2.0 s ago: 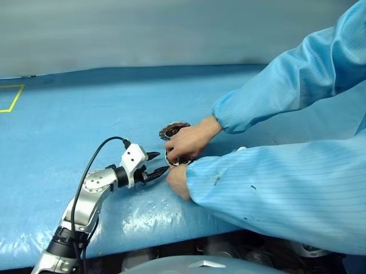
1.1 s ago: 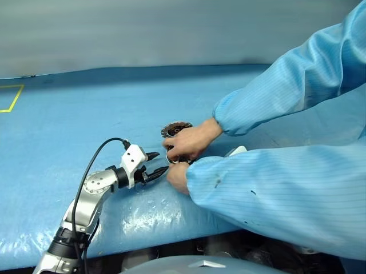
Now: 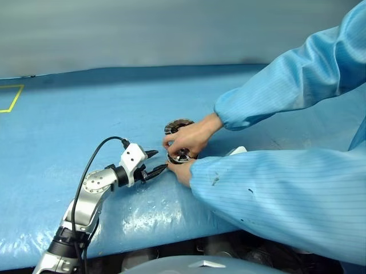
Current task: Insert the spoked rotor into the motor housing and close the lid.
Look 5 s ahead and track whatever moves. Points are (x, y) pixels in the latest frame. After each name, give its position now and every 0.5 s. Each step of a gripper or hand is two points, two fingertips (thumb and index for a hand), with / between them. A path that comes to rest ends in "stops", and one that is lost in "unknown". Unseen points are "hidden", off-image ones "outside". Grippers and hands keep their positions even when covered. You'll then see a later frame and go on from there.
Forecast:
spoked rotor: (181, 150) (180, 151) (206, 147) (233, 142) hidden hidden hidden hidden (240, 151) (239, 148) (238, 147)
right gripper: (212, 162)/(215, 157) (212, 162)/(215, 157) (210, 166)/(213, 161) (208, 169)/(212, 165) (209, 170)/(212, 166) (210, 171)/(213, 167) (209, 171)/(213, 167) stops
hand on the left: (190, 159)/(166, 160) (190, 159)/(166, 161) (191, 153)/(174, 156) (193, 146)/(182, 151) (190, 149)/(178, 156) (190, 149)/(176, 157) (195, 147)/(183, 150) outside outside outside outside
hand on the right: (189, 155)/(173, 156) (190, 156)/(172, 158) (213, 146)/(198, 146) (235, 136)/(223, 135) outside outside outside outside (202, 160)/(185, 155) (195, 156)/(183, 154) (188, 154)/(182, 154)

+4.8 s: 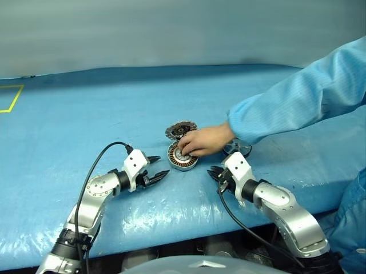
spoked rotor: (238, 147) (238, 147) (238, 147) (234, 151) (230, 156) (229, 155) (231, 155) (234, 160) (231, 158) (229, 156) (228, 156)
left gripper: (161, 158)/(170, 171) (162, 157)/(171, 170) (162, 156)/(172, 169) (165, 149)/(175, 163) (169, 140)/(179, 155) (173, 140)/(182, 156) (172, 143)/(181, 158) (171, 146)/(180, 162) (172, 147)/(181, 163) stops
right gripper: (206, 171)/(210, 167) (207, 170)/(210, 166) (207, 169)/(210, 166) (211, 161)/(218, 155) (217, 152)/(229, 142) (221, 160)/(234, 139) (228, 160)/(234, 136) (230, 168)/(234, 146) (232, 164)/(236, 148) (233, 160)/(236, 150) (230, 162)/(233, 151)
hand on the right: (190, 154)/(182, 154) (185, 154)/(180, 154) (222, 139)/(214, 137) outside outside outside outside outside outside outside outside

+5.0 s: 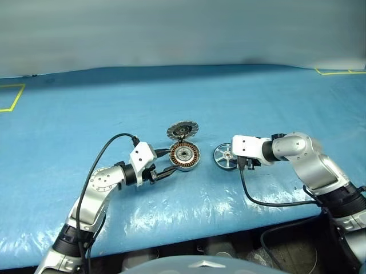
spoked rotor: (228, 156) (229, 157) (230, 157) (232, 158) (233, 158) (233, 158) (233, 159) (222, 157) (206, 152) (192, 149) (188, 150)
left gripper: (172, 150)/(180, 166) (172, 152)/(179, 168) (171, 152)/(179, 169) (171, 153)/(179, 169) (172, 153)/(180, 169) (173, 154)/(181, 169) (173, 154)/(181, 169) (170, 152)/(179, 167) (167, 150)/(175, 165) (163, 148)/(172, 163) (163, 150)/(172, 164)
right gripper: (230, 162)/(233, 151) (230, 166)/(234, 139) (229, 166)/(232, 138) (230, 167)/(233, 139) (231, 166)/(234, 149) (232, 166)/(234, 158) (231, 166)/(235, 159) (221, 162)/(225, 156) (205, 157)/(210, 150) (192, 153)/(197, 145) (190, 156)/(194, 145)

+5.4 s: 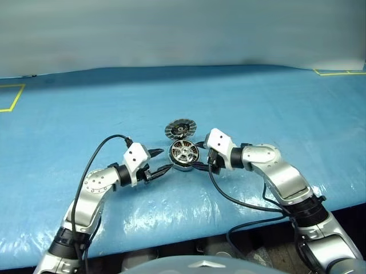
round gray motor lid: (181, 129) (181, 131) (180, 131) (180, 130) (180, 130) (179, 130) (181, 132) (181, 133) (181, 140) (180, 151) (180, 151)
left gripper: (164, 150)/(174, 164) (164, 150)/(174, 164) (165, 150)/(174, 164) (165, 150)/(174, 164) (166, 150)/(175, 164) (165, 145)/(174, 159) (155, 122)/(167, 134) (167, 111)/(174, 118) (189, 128)/(190, 130) (186, 149)/(187, 151) (174, 154)/(174, 155)
right gripper: (188, 163)/(194, 144) (186, 158)/(190, 146) (183, 153)/(186, 148) (182, 150)/(184, 148) (182, 148)/(184, 146) (181, 147)/(183, 145) (178, 149)/(180, 147) (182, 158)/(183, 157) (188, 167)/(189, 166) (189, 167)/(192, 162) (182, 163)/(189, 153)

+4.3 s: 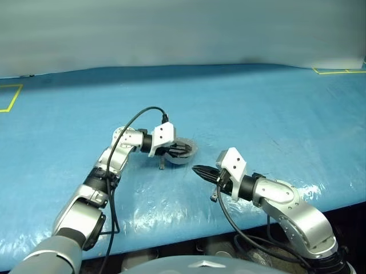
left gripper: (191, 147)/(192, 150) (179, 152)/(179, 154) (166, 156)/(167, 158) (156, 159)/(156, 161) (155, 158)/(156, 159) (158, 158)/(158, 159) (158, 155)/(158, 156) (164, 155)/(164, 156) (164, 152)/(165, 154) (165, 150)/(166, 151) (166, 148)/(166, 150)
right gripper: (192, 168)/(193, 166) (185, 165)/(190, 157) (178, 161)/(187, 148) (172, 159)/(184, 140) (170, 158)/(181, 142) (169, 157)/(179, 142) (169, 158)/(180, 143) (170, 158)/(181, 143) (177, 155)/(189, 144) (184, 153)/(197, 145) (189, 154)/(201, 151)

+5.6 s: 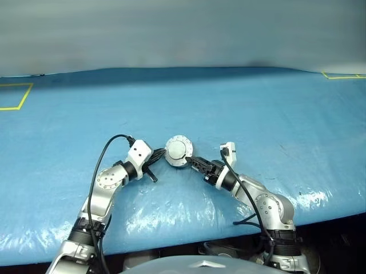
motor housing with copper coils: (179, 153) (175, 151) (177, 143) (162, 131) (158, 131) (155, 134) (154, 134) (153, 134) (153, 133) (135, 133) (123, 136)
round gray motor lid: (179, 150) (175, 148) (176, 140) (162, 129) (158, 129) (155, 132) (154, 133) (153, 132) (153, 132) (134, 131) (121, 133)
left gripper: (165, 150)/(166, 151) (165, 143)/(165, 145) (142, 137)/(146, 139) (138, 137)/(144, 138) (160, 133)/(159, 138) (163, 127)/(160, 134) (156, 122)/(155, 129) (155, 123)/(154, 130) (155, 123)/(153, 131) (136, 123)/(136, 130) (125, 124)/(126, 133)
right gripper: (185, 158)/(191, 160) (181, 155)/(186, 160) (185, 147)/(188, 153) (173, 137)/(176, 144) (170, 137)/(174, 144) (168, 139)/(172, 146) (166, 140)/(170, 146) (166, 139)/(170, 145) (166, 137)/(169, 143) (164, 138)/(167, 142) (163, 141)/(165, 145)

